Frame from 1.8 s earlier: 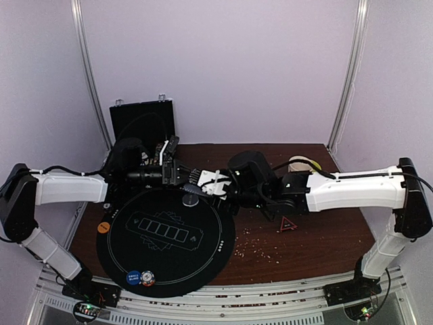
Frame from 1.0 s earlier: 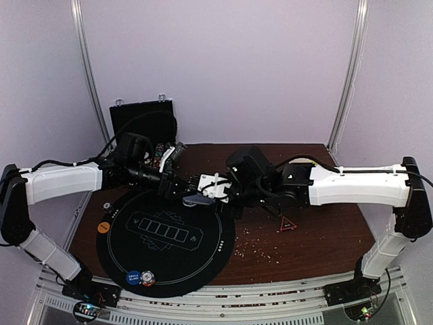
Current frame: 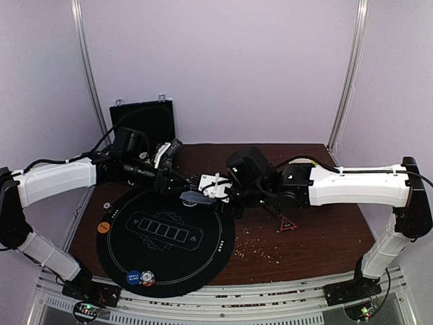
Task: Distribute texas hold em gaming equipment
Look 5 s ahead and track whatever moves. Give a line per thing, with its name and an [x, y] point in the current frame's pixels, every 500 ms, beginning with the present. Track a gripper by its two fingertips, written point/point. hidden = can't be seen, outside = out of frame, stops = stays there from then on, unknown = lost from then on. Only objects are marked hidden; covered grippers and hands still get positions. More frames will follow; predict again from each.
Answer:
deck of blue-backed playing cards: [200, 193] [200, 193] [202, 194] [204, 195] [208, 193] [211, 194] [215, 197] stops
blue-backed playing card: [198, 192] [197, 191] [198, 192] [196, 185] [166, 174] [137, 177] [104, 183] [93, 191] [94, 200] [96, 204] [97, 207]
blue-backed playing card: hidden hidden hidden [204, 194] [207, 192] [211, 193] [214, 196] stops
left gripper: [189, 184]/[188, 187] [187, 184]/[187, 186] [187, 185]/[187, 188] [186, 178]/[186, 180] [156, 170]/[156, 172] [128, 175]/[128, 177] [97, 183]/[97, 185] [88, 192]/[88, 194] [88, 200]/[88, 202] [85, 197]/[86, 200] [87, 194]/[88, 198]
right gripper: [189, 182]/[195, 195] [189, 182]/[195, 195] [191, 184]/[196, 197] [194, 185]/[199, 197] [197, 181]/[202, 195] [201, 182]/[206, 196] [204, 187]/[210, 199] stops

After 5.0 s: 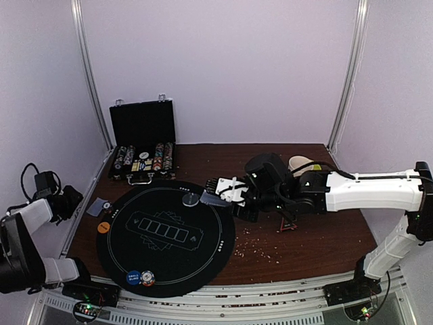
deck of blue-backed playing cards: [216, 196] [209, 196] [201, 196] [200, 196] [199, 196] [199, 196] [199, 196] [199, 196] [200, 196] [202, 197] [207, 198]
blue-backed playing card: [216, 195] [208, 195] [201, 196] [198, 196] [196, 196] [196, 195] [196, 195] [187, 206] [174, 220] [171, 234] [172, 234]
left gripper: [82, 194]/[83, 198] [133, 190]/[133, 195] [184, 185]/[182, 192] [191, 186]/[189, 192] [190, 187]/[188, 192] [189, 187]/[188, 191] [188, 187]/[187, 190] [188, 188]/[187, 191] [187, 189]/[186, 191] [178, 195]/[174, 200] [167, 214]/[154, 222]
right gripper: [206, 185]/[211, 198] [199, 185]/[204, 198] [191, 185]/[196, 198] [189, 186]/[194, 198] [188, 186]/[194, 198] [188, 186]/[194, 198] [187, 186]/[194, 198] [188, 186]/[194, 198] [188, 186]/[194, 198] [191, 187]/[196, 199] [196, 188]/[202, 200]

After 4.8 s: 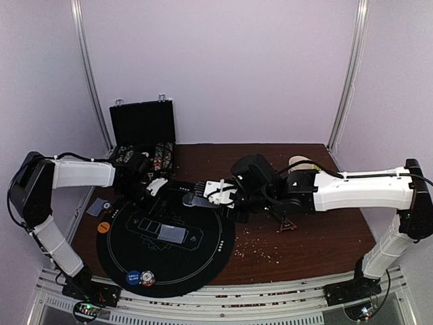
deck of blue-backed playing cards: [206, 198] [208, 198] [209, 198] [212, 196] [220, 190] [221, 190] [220, 192] [212, 196] [206, 194] stops
blue-backed playing card: [172, 234] [172, 234] [178, 239] [187, 247] [189, 259] [174, 274] stops
blue-backed playing card: [206, 197] [208, 198] [209, 197] [212, 195] [219, 190] [220, 190] [219, 191] [211, 195] [205, 194] [202, 192] [200, 190]
left gripper: [165, 207]/[154, 217] [170, 225]/[154, 230] [178, 231]/[163, 238] [188, 236]/[174, 243] [192, 245]/[176, 253] [172, 260]/[159, 267] [178, 224]/[164, 232] [199, 186]/[194, 194] [203, 188]/[199, 196] [198, 185]/[194, 191] [194, 182]/[193, 186]
right gripper: [195, 188]/[201, 200] [198, 188]/[203, 200] [198, 188]/[204, 200] [201, 186]/[207, 198] [209, 180]/[214, 193] [210, 179]/[215, 192] [209, 181]/[215, 194] [202, 185]/[206, 198] [195, 184]/[200, 197] stops

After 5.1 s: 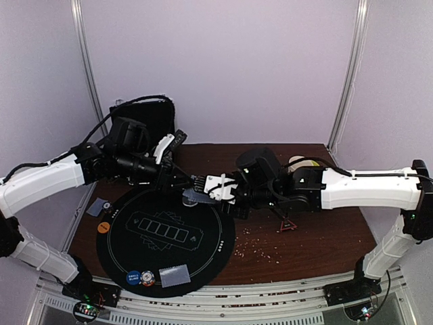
deck of blue-backed playing cards: [204, 194] [204, 194] [204, 194] [206, 194] [210, 194] [212, 195] [216, 195] stops
blue-backed playing card: [200, 190] [200, 190] [199, 189] [198, 187] [179, 176] [109, 174] [85, 190] [93, 200] [95, 202] [97, 206] [96, 206]
left gripper: [194, 181]/[193, 186] [194, 185]/[193, 188] [193, 186]/[192, 188] [190, 183]/[190, 185] [171, 172]/[171, 174] [105, 174]/[105, 176] [83, 189]/[83, 191] [89, 200]/[89, 202] [91, 202]/[91, 204] [89, 202]/[92, 209] [79, 183]/[83, 188]
right gripper: [194, 183]/[199, 196] [194, 183]/[199, 196] [194, 183]/[199, 196] [195, 185]/[200, 197] [198, 185]/[204, 197] [200, 185]/[206, 198] [205, 186]/[210, 198] stops

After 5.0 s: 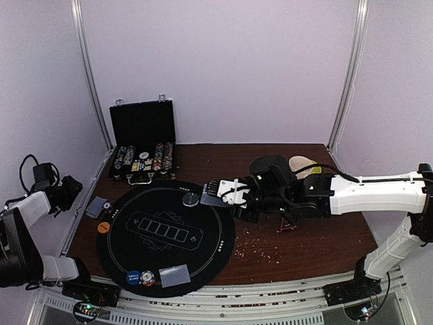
deck of blue-backed playing cards: [217, 196] [214, 191] [209, 191] [206, 192] [206, 192] [206, 192] [206, 192] [206, 192] [208, 192] [221, 189] [233, 185]
blue-backed playing card: [216, 195] [213, 190] [209, 190] [206, 191] [204, 189] [202, 188] [202, 188] [201, 187] [200, 186] [186, 198] [170, 241]
left gripper: [78, 182]/[83, 188] [171, 141]/[167, 148] [199, 181]/[196, 189] [203, 185]/[201, 190] [202, 184]/[200, 188] [200, 184]/[199, 186] [198, 183]/[197, 186] [196, 183]/[195, 186] [192, 180]/[192, 182] [176, 194]/[176, 197] [160, 238]/[160, 240]
right gripper: [207, 187]/[212, 198] [205, 181]/[209, 194] [201, 181]/[205, 194] [199, 181]/[202, 194] [199, 181]/[202, 194] [199, 181]/[202, 194] [199, 181]/[202, 194] [199, 181]/[202, 194] [201, 182]/[204, 194] [212, 179]/[216, 191] [226, 175]/[228, 188]

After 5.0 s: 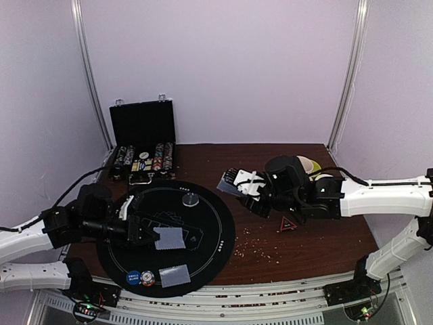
deck of blue-backed playing cards: [233, 185] [234, 186] [237, 189] [237, 189] [237, 190] [233, 194] [218, 198] [212, 199] [206, 201] stops
blue-backed playing card: [169, 238] [174, 262] [176, 265] [176, 270] stops
left gripper: [160, 236]/[160, 238] [167, 259]/[167, 261] [170, 263]/[170, 265] [169, 267]/[169, 269] [167, 252]/[168, 262] [174, 210]/[172, 222] [207, 183]/[204, 189] [207, 187]/[203, 193] [206, 190]/[202, 198] [202, 191]/[199, 197] [197, 190]/[196, 193]
right gripper: [225, 175]/[228, 188] [228, 175]/[229, 188] [231, 179]/[233, 192] [231, 179]/[233, 192] [231, 181]/[232, 193] [226, 187]/[228, 198] [211, 192]/[215, 202] [207, 193]/[210, 203] [203, 193]/[206, 204] stops

